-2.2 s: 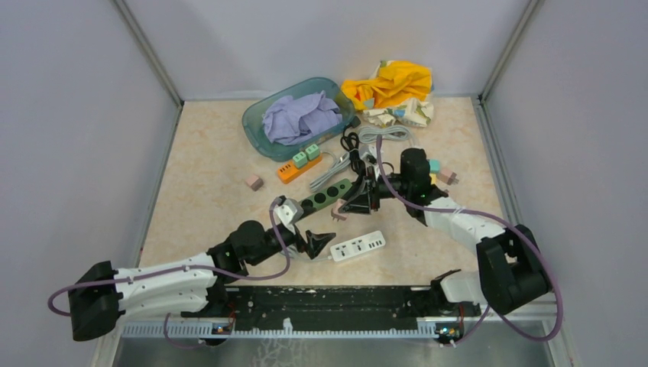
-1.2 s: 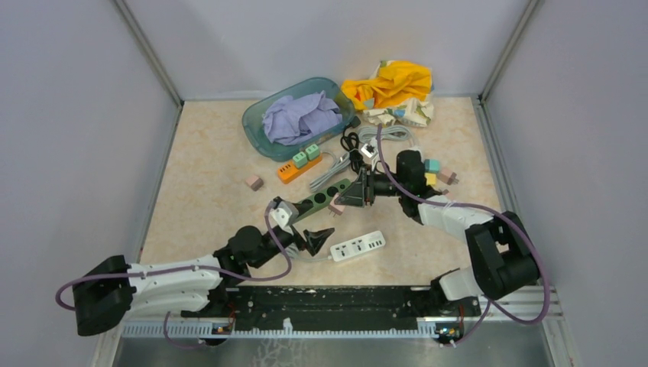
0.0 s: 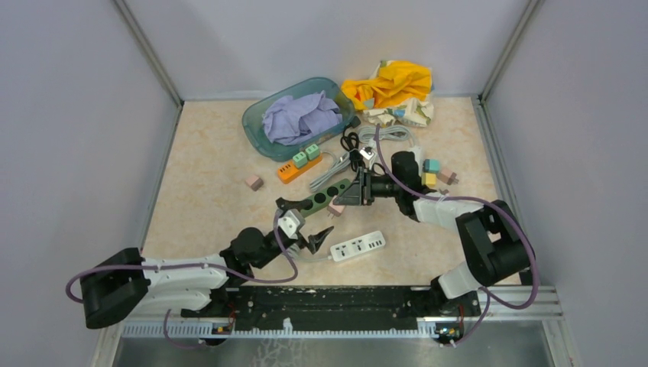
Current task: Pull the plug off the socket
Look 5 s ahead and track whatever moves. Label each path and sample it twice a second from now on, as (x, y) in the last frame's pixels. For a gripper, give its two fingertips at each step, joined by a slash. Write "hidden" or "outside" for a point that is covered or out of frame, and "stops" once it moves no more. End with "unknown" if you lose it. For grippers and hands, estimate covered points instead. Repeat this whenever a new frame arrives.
pink plug: (335, 209) (335, 209) (335, 209) (332, 209) (323, 212) (309, 213) (297, 209) (286, 204) (278, 202) (269, 200) (260, 199)
robot's left gripper: (313, 201)/(333, 225) (321, 197)/(341, 221) (332, 197)/(345, 209) (333, 198)/(343, 208) (320, 208)/(330, 216) (306, 211)/(317, 219) (294, 207)/(305, 213) (282, 204)/(293, 208) (274, 202)/(285, 205) (264, 199)/(275, 199) (256, 199)/(265, 197)

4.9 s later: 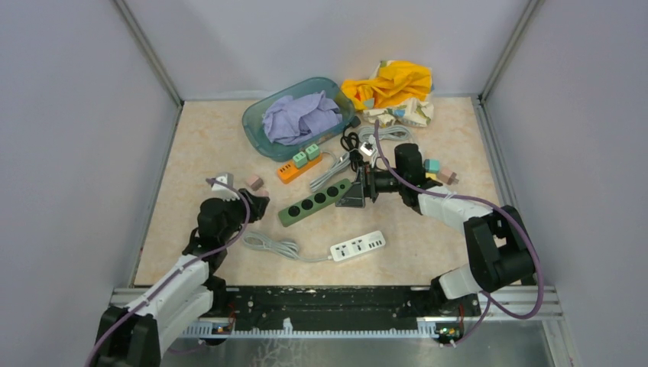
pink plug: (261, 199) (254, 197) (247, 196) (244, 196) (244, 196) (244, 196) hidden hidden hidden hidden (244, 196)
robot's left gripper: (257, 199)/(267, 197) (242, 197)/(251, 191) (235, 197)/(242, 189) (232, 200)/(247, 181) (231, 198)/(247, 179) (238, 199)/(254, 181) (251, 198)/(267, 184) (263, 196)/(277, 187) (274, 197)/(285, 196) (298, 206)/(307, 214) (314, 217)/(322, 229)
robot's right gripper: (336, 202)/(343, 195) (336, 202)/(343, 194) (336, 202)/(343, 194) (337, 201)/(344, 193) (338, 200)/(346, 191) (340, 199)/(347, 191) (340, 199)/(348, 190) (340, 198)/(348, 190) (340, 198)/(348, 189) (343, 196)/(351, 186) (346, 194)/(354, 184)

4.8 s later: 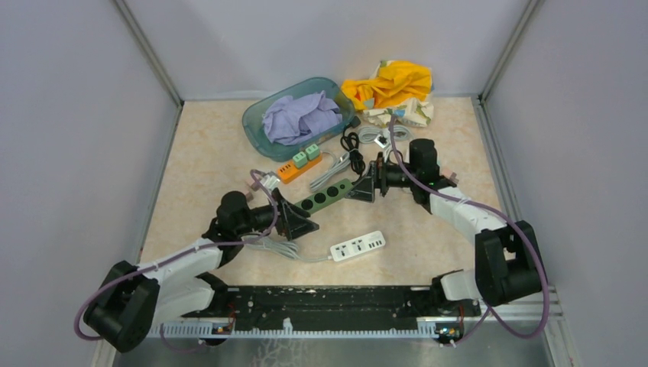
white power strip: (357, 245) (357, 245) (357, 245) (357, 245) (354, 242) (344, 233) (288, 201) (210, 186) (208, 192) stops
robot's left gripper: (310, 215)/(318, 226) (321, 220)/(330, 235) (333, 228)/(344, 247) (340, 235)/(353, 257) (344, 240)/(357, 259) (335, 237)/(344, 250) (277, 200)/(292, 203) (208, 201)/(220, 192) (206, 201)/(216, 190) (202, 203)/(219, 181) (212, 194)/(229, 174)
robot's right gripper: (345, 194)/(354, 184) (348, 192)/(357, 183) (350, 189)/(360, 180) (354, 183)/(367, 175) (358, 180)/(372, 172) (358, 179)/(372, 171) (359, 178)/(373, 171) (360, 178)/(374, 170) stops

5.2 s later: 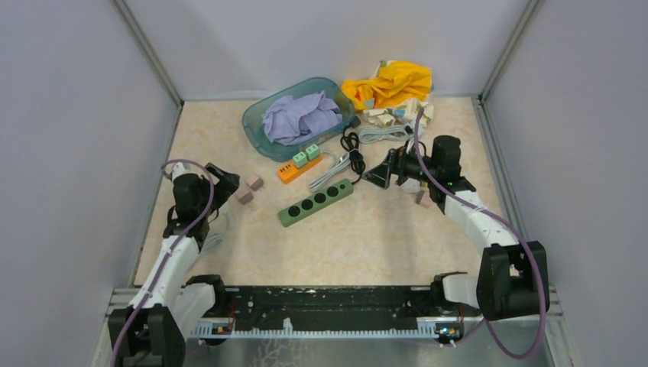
robot's left gripper: (219, 193)/(236, 176) (249, 190)/(264, 184) (260, 193)/(273, 191) (275, 197)/(289, 199) (289, 196)/(307, 202) (295, 195)/(317, 204) (299, 190)/(323, 203) (297, 173)/(319, 188) (271, 170)/(290, 180) stops

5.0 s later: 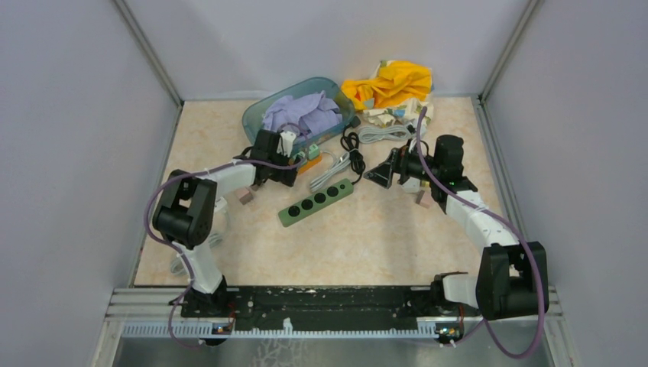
orange power strip: (300, 166) (299, 166) (296, 169) (300, 174) (316, 187) (333, 209) (341, 228) (344, 232) (347, 237) stops
mint green plug: (300, 159) (300, 157) (298, 157) (303, 160) (318, 175) (333, 198) (339, 219) (342, 226) (345, 232) (347, 237) (348, 239)
mint green plug: (313, 151) (312, 149) (308, 149) (313, 153) (329, 168) (345, 190) (350, 209) (354, 216) (358, 223) (361, 230) (361, 232)
robot's left gripper: (271, 168)/(294, 178) (278, 170)/(294, 177) (279, 179)/(291, 185) (285, 173)/(297, 179) (301, 187)/(312, 195) (314, 214)/(325, 223) (321, 236)/(330, 246) (321, 238)/(329, 251) (324, 242)/(330, 255) stops
robot's right gripper: (364, 174)/(378, 165) (364, 173)/(378, 165) (364, 173)/(378, 165) (364, 174)/(378, 165) (365, 173)/(378, 164) (366, 172)/(380, 163) (366, 176)/(378, 164) (368, 196)/(375, 173) (371, 223)/(371, 193) (368, 232)/(364, 204) (365, 242)/(359, 221)

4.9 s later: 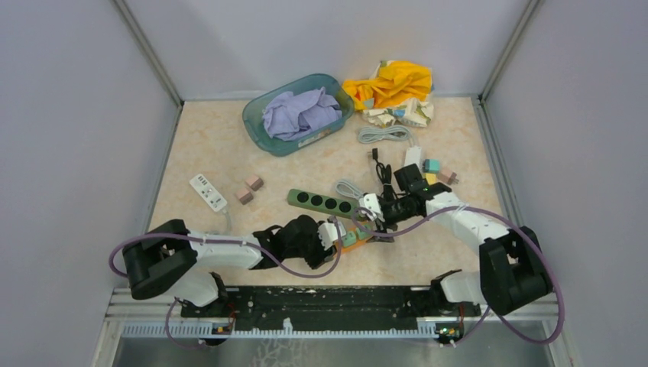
robot's left gripper: (327, 245)/(333, 259) (326, 245)/(332, 259) (321, 235)/(333, 260) (321, 231)/(334, 256) (341, 232)/(352, 257) (342, 233)/(352, 253) (348, 236)/(354, 250) stops
robot's right gripper: (365, 241)/(359, 218) (364, 238)/(361, 230) stops

